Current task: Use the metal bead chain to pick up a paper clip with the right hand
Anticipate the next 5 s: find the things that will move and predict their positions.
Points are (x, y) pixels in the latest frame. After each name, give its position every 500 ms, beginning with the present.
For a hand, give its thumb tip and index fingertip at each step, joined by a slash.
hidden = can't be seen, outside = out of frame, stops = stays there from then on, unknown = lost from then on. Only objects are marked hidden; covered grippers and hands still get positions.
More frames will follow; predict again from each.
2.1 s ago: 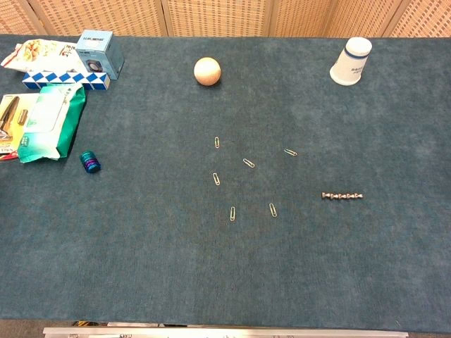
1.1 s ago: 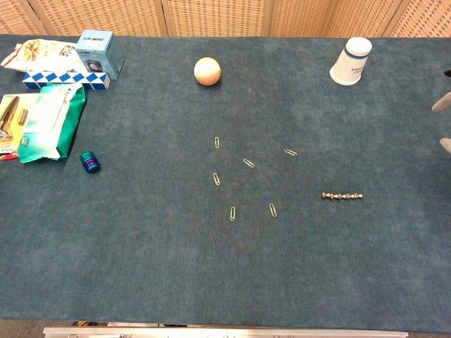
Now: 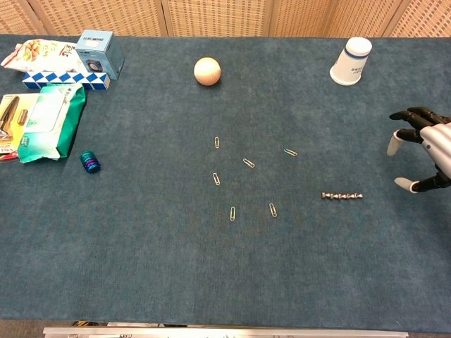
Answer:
metal bead chain: (342, 196) (342, 196) (342, 196) (342, 196) (342, 196) (342, 196) (342, 196) (342, 196) (342, 195) (342, 194) (344, 184)
right robot hand: (396, 180)/(390, 154) (383, 188)/(379, 166) (373, 195)/(368, 177) (365, 201)/(360, 185) (360, 198)/(356, 186) (357, 201)/(354, 188) (355, 201)/(350, 190) (353, 200)/(349, 191) (353, 200)/(349, 191) (354, 197)/(351, 189) (355, 186)/(352, 179)

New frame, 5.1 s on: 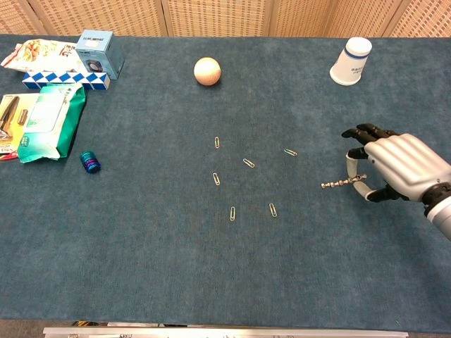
metal bead chain: (344, 182) (346, 158) (343, 143) (340, 138) (335, 136) (319, 139) (304, 146) (292, 145) (282, 145) (274, 148) (268, 151)
paper clip: (290, 152) (290, 152) (290, 152) (290, 152) (290, 152) (290, 152) (288, 153) (276, 153) (266, 153) (259, 157) (254, 161)
right robot hand: (355, 184)/(352, 177) (358, 161)/(355, 154) (355, 145)/(352, 138) (351, 139)/(348, 132) (346, 136)/(343, 130) (330, 138)/(328, 132) (315, 144)/(313, 139) (304, 143)/(302, 137) (293, 142)/(291, 137) (285, 145)/(283, 140) (280, 149)/(277, 144)

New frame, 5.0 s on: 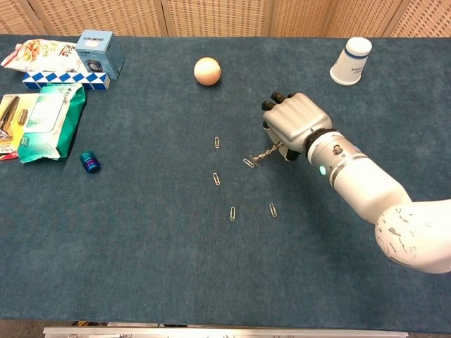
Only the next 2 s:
metal bead chain: (268, 151) (266, 153) (289, 144) (315, 140) (327, 145)
paper clip: (254, 161) (252, 161) (273, 151) (296, 148) (308, 148)
paper clip: (249, 163) (249, 159) (271, 149) (294, 145) (306, 145)
right robot hand: (280, 149)/(277, 144) (277, 150)/(274, 144) (301, 142)/(298, 136) (326, 139)/(323, 133) (343, 140)/(333, 114)

